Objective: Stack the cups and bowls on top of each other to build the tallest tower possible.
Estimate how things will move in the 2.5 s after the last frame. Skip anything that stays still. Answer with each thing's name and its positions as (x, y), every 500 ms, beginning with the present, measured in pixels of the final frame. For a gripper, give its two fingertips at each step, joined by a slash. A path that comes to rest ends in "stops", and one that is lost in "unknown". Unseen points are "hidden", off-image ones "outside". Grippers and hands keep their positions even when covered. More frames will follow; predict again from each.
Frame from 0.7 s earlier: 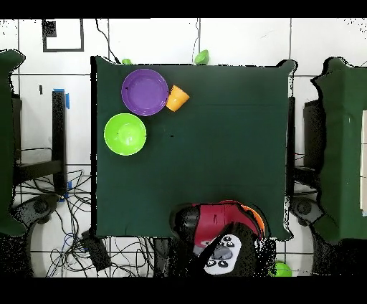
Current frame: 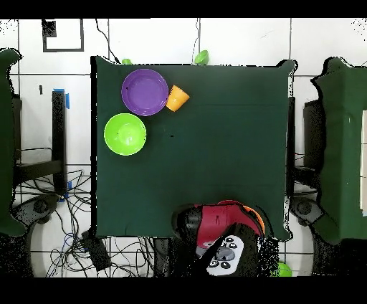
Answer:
gripper: (221, 255)/(233, 257) (223, 252)/(234, 254) (224, 248)/(235, 250) (227, 238)/(239, 241) (229, 213)/(241, 217) (227, 188)/(238, 192)

